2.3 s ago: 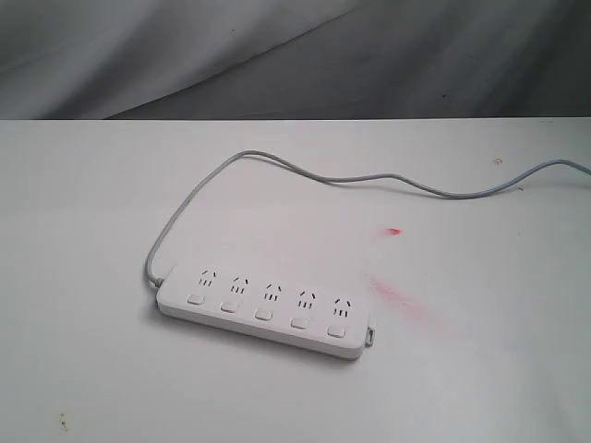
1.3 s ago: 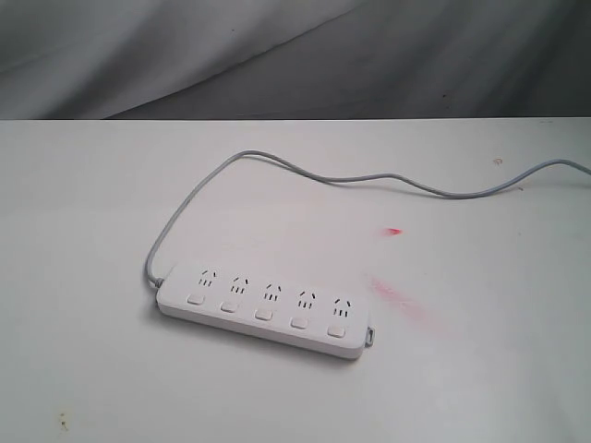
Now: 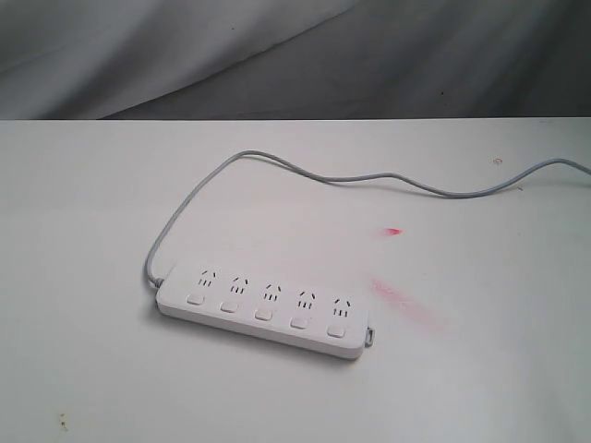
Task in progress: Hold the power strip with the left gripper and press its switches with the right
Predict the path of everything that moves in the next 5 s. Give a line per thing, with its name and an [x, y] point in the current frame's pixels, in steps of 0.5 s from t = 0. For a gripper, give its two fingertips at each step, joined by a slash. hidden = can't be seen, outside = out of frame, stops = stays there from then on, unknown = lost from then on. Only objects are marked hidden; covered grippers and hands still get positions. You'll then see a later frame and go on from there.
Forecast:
robot's left gripper: outside outside outside outside outside [29, 199]/[29, 199] [84, 231]/[76, 284] [147, 246]/[124, 307] [182, 256]/[163, 316] [197, 263]/[169, 322] [193, 272]/[171, 315]

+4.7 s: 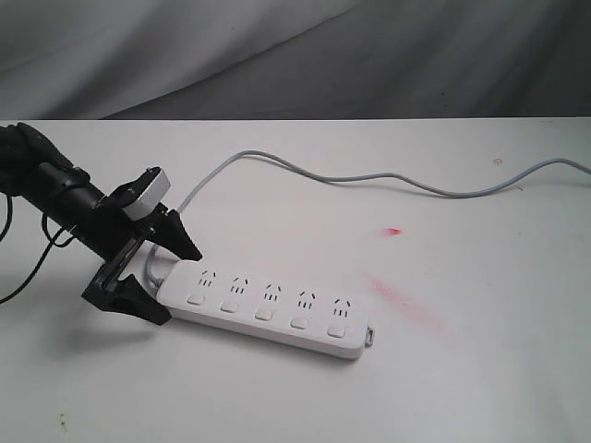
robot's right gripper: outside outside outside outside outside outside outside [473, 120]/[473, 120] [314, 204]/[349, 163] [249, 219]/[287, 177] [186, 271]/[218, 226]

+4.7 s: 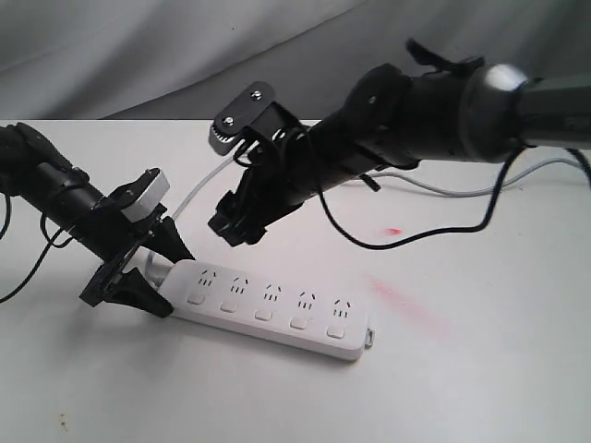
robot's right gripper: [215, 229]/[251, 188] [177, 282]/[204, 234] [184, 293]/[208, 243] [180, 279]/[204, 230] [182, 297]/[207, 250] [186, 298]/[212, 255] [192, 270]/[216, 227] [224, 288]/[247, 248] [225, 290]/[248, 250] [218, 296]/[241, 254] [220, 307]/[244, 266]

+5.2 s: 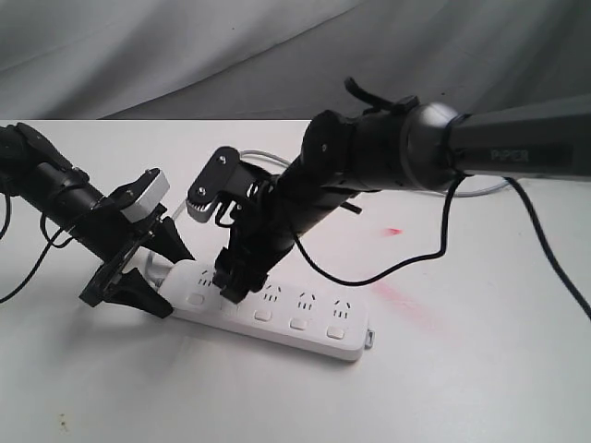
robot's right gripper: [220, 282]/[243, 239] [257, 280]/[278, 243] [246, 280]/[274, 248] [255, 298]/[278, 261] [259, 288]/[283, 251] [256, 303]/[279, 266] [255, 315]/[280, 279] [284, 288]/[306, 249] [288, 307]/[314, 270] [290, 315]/[314, 278] [294, 325]/[319, 288]

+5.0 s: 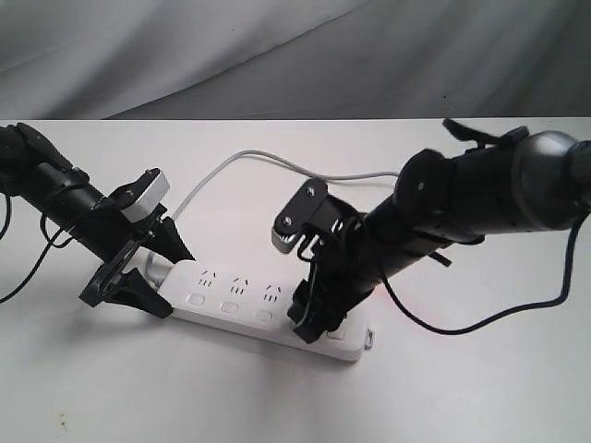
robot's right gripper: [294, 321]/[319, 283] [333, 299]/[361, 263] [326, 322]/[353, 285] [324, 298]/[352, 261] [329, 305]/[354, 268] [348, 208]/[375, 179] [547, 100]/[547, 100] outside stops

